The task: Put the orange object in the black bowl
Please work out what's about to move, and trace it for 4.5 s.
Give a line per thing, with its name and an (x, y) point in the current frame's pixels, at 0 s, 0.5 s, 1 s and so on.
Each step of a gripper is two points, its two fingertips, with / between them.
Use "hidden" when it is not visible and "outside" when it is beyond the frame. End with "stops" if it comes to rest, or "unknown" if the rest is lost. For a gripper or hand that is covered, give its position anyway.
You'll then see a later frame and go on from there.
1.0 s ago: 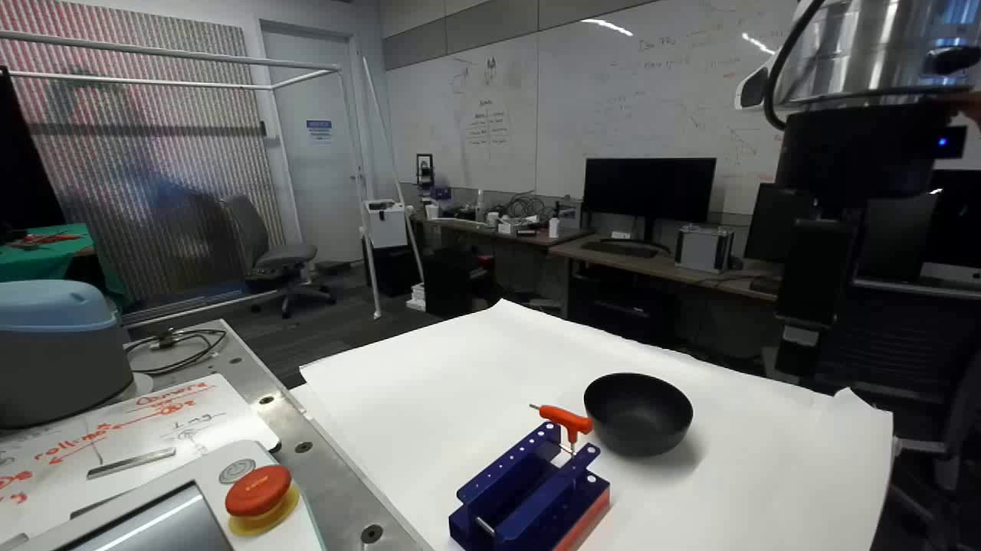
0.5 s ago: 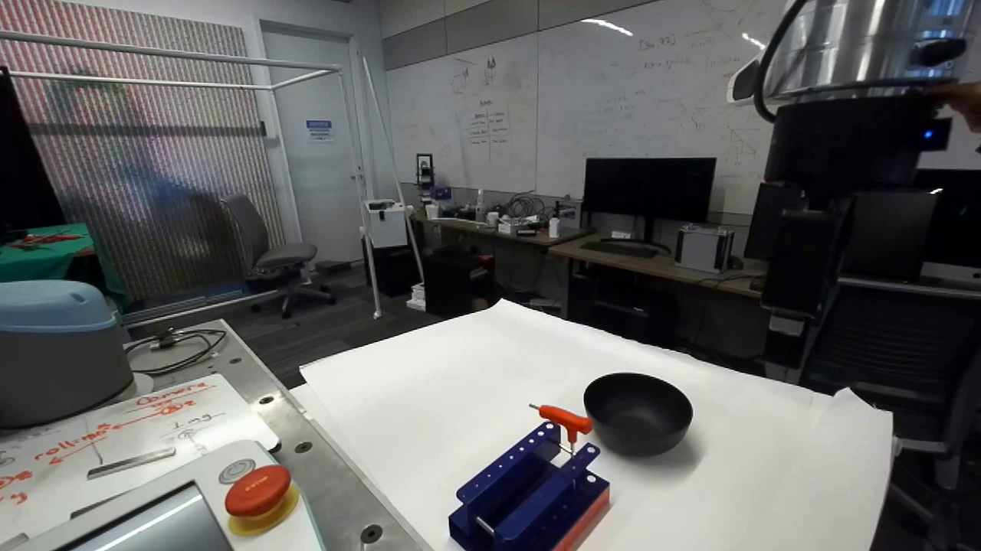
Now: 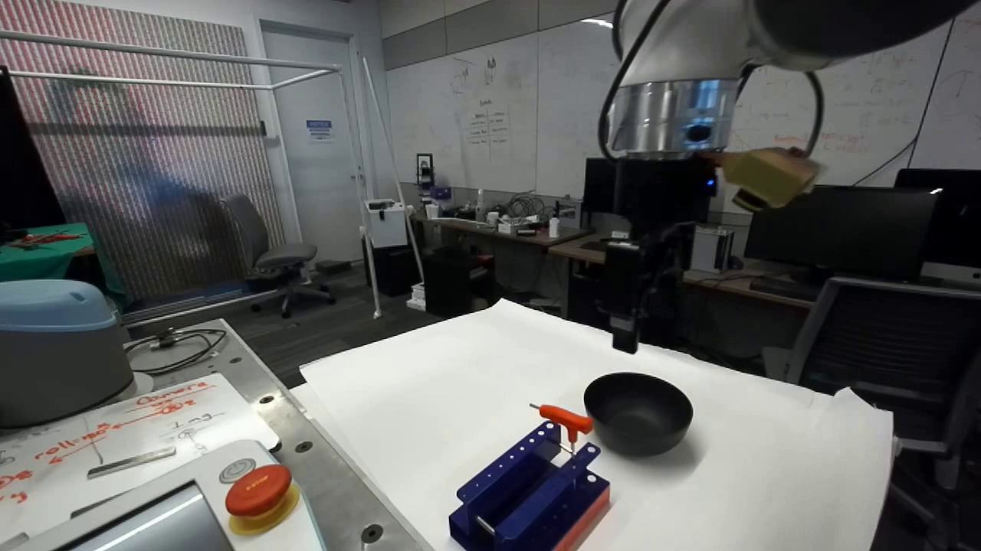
orange T-handle hex key: (566, 424) (566, 424) (568, 424) (568, 423) (571, 402) (601, 350) (620, 334) (621, 373) (609, 409) (607, 413)
gripper: (663, 315)/(630, 348) (595, 371)/(561, 403) (585, 404)/(553, 437) (584, 431)/(570, 447) (573, 406)/(566, 413) (605, 321)/(597, 329) (633, 326)/(625, 336) (633, 369)/(625, 379) (624, 365)/(594, 394) (597, 361)/(551, 393)

